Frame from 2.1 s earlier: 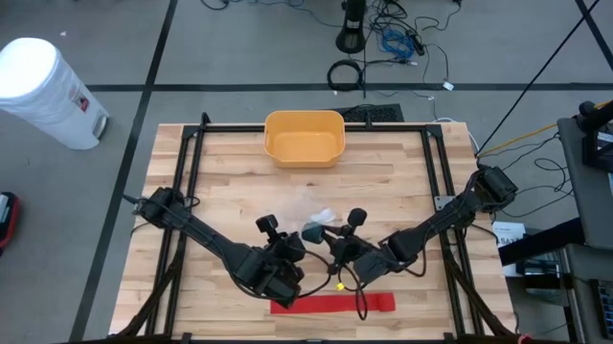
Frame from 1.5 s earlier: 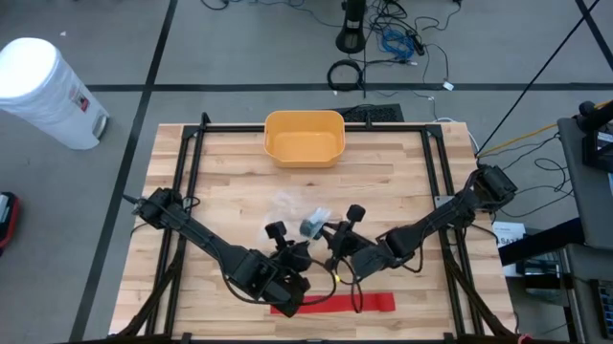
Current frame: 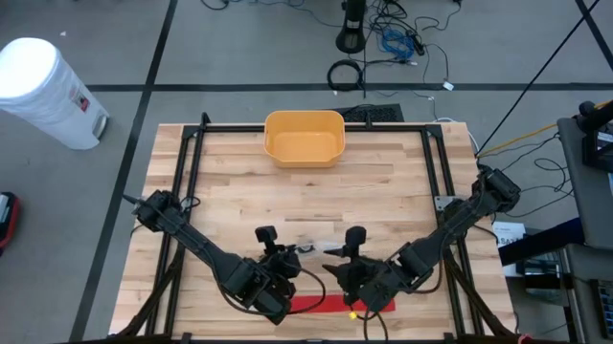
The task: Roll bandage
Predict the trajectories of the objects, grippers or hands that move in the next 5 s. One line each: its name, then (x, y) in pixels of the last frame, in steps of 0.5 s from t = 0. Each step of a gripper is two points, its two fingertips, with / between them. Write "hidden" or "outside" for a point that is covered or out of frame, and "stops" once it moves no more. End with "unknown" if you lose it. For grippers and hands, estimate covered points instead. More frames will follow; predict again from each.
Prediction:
clear plastic bag: (309, 245) (304, 239) (299, 234) (294, 233) (289, 233) (284, 233) (284, 241) stops
gray-green bandage roll: (290, 252) (289, 243) (288, 233) (284, 227) (279, 222) (275, 217) stops
robot's left gripper: (295, 244)/(295, 244) (289, 239)/(289, 239) (278, 226)/(278, 226) (281, 228)/(281, 228) (278, 237)/(279, 239) (277, 247)/(279, 257) (276, 245)/(278, 260) (296, 272)/(295, 288) (302, 278)/(301, 296) stops
robot's right gripper: (323, 263)/(324, 251) (327, 272)/(329, 259) (329, 270)/(330, 257) (331, 276)/(331, 263) (344, 284)/(345, 271) (354, 301)/(355, 288) (357, 306)/(359, 293) (379, 320)/(380, 306) (394, 333)/(397, 315) (402, 330)/(404, 315) (393, 315)/(397, 301)

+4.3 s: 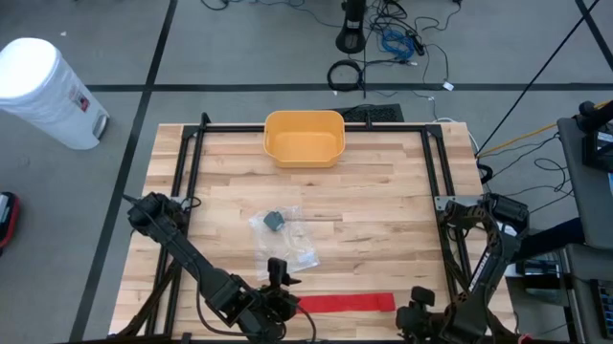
red bandage: (332, 303) (332, 303) (332, 303) (333, 301) (333, 301) (333, 301) (334, 302) (333, 303) (332, 303) (333, 295) (334, 287)
robot's left gripper: (301, 279)/(300, 296) (302, 279)/(300, 296) (302, 278)/(300, 295) (302, 278)/(300, 295) (302, 278)/(300, 295) (302, 278)/(300, 295) (302, 278)/(300, 295) (302, 278)/(300, 295) (303, 280)/(301, 297) (304, 286)/(303, 304) (304, 296)/(305, 311)
robot's right gripper: (400, 334)/(402, 318) (395, 322)/(398, 307) (388, 304)/(393, 291) (384, 290)/(389, 277) (381, 292)/(383, 285) (386, 292)/(388, 285) (389, 291)/(390, 287) (387, 293)/(388, 289) (377, 297)/(378, 294) (359, 300)/(360, 296) (345, 279)/(347, 276)

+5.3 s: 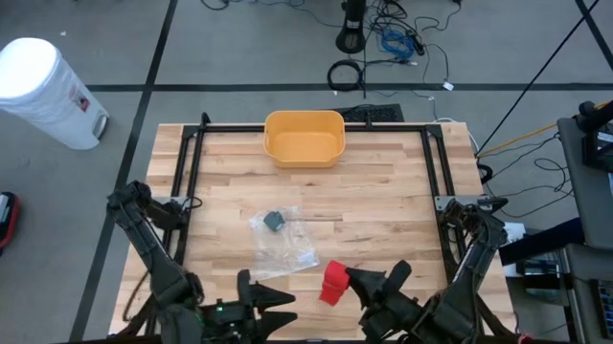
red bandage: (334, 282) (344, 273) (353, 265) (355, 262) (335, 284) (306, 290) (302, 300) (303, 303) (302, 299) stops
robot's left gripper: (296, 297)/(298, 314) (291, 285)/(288, 304) (295, 286)/(293, 303) (292, 299)/(289, 318) (287, 307)/(282, 326) (276, 303)/(275, 322) (270, 281)/(274, 300) (288, 285)/(291, 305) (289, 281)/(293, 300) (288, 280)/(292, 299) (286, 274)/(291, 293)
robot's right gripper: (345, 271)/(346, 269) (365, 258)/(367, 254) (364, 254)/(367, 250) (365, 252)/(367, 248) (338, 275)/(339, 272) (300, 284)/(300, 280) (306, 290)/(306, 285) (306, 289)/(305, 284) (304, 284)/(303, 280) stops

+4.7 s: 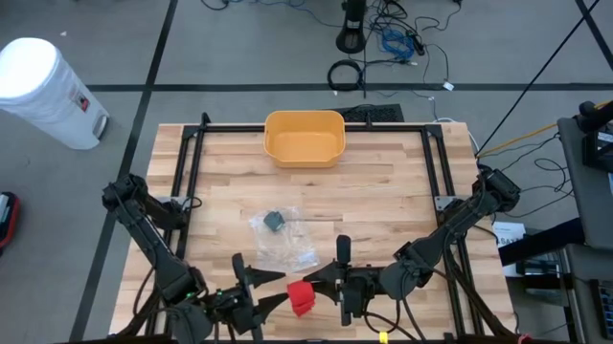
robot's left gripper: (286, 275)/(291, 294) (286, 271)/(291, 290) (289, 270)/(293, 285) (293, 271)/(296, 283) (295, 278)/(295, 282) (295, 278)/(296, 282) (290, 284)/(291, 287) stops
robot's right gripper: (303, 284)/(303, 279) (303, 284)/(303, 279) (303, 283)/(303, 278) (303, 279)/(303, 274) (303, 280)/(303, 274) (312, 269)/(314, 258) (327, 304)/(328, 294) (309, 312)/(309, 299) (312, 316)/(310, 316) (306, 306)/(302, 315) (301, 299)/(298, 309)

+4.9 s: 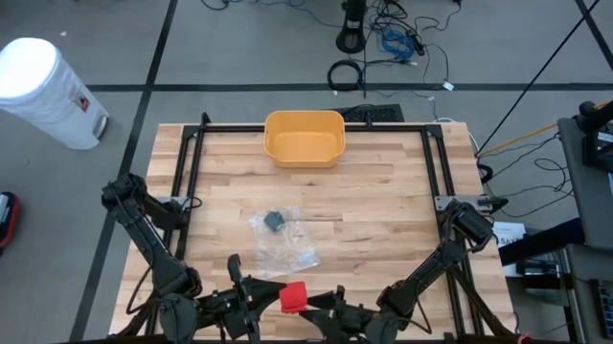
red bandage: (293, 297) (293, 298) (293, 302) (290, 312) (286, 312) (281, 310) (281, 312) (281, 312) (278, 335) (275, 338) (276, 333)
robot's left gripper: (286, 286)/(287, 290) (286, 286)/(287, 289) (286, 286)/(287, 289) (280, 289)/(281, 292) (279, 285)/(280, 287) (275, 291)/(276, 294) (273, 303)/(274, 306) (270, 314)/(270, 316) (270, 330)/(270, 332) (270, 325)/(270, 327) (273, 319)/(273, 322)
robot's right gripper: (303, 300)/(299, 310) (297, 314)/(297, 319) (295, 319)/(295, 319) (300, 342)/(300, 342) outside (287, 324)/(287, 324) (283, 298)/(283, 298) (282, 277)/(282, 277) (281, 262)/(282, 260) (297, 287)/(297, 281) (314, 318)/(313, 310)

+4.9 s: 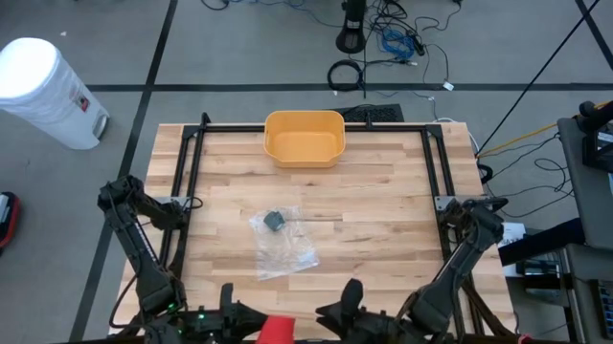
robot's right gripper: (317, 316)/(316, 309) (307, 326)/(305, 315) (301, 325)/(300, 319) (302, 328)/(303, 318) (299, 329)/(299, 319) (292, 334)/(292, 324) outside/(299, 340) (295, 340)/(293, 338) (293, 337)/(292, 336) (291, 334)/(290, 333) (297, 341)/(297, 341)

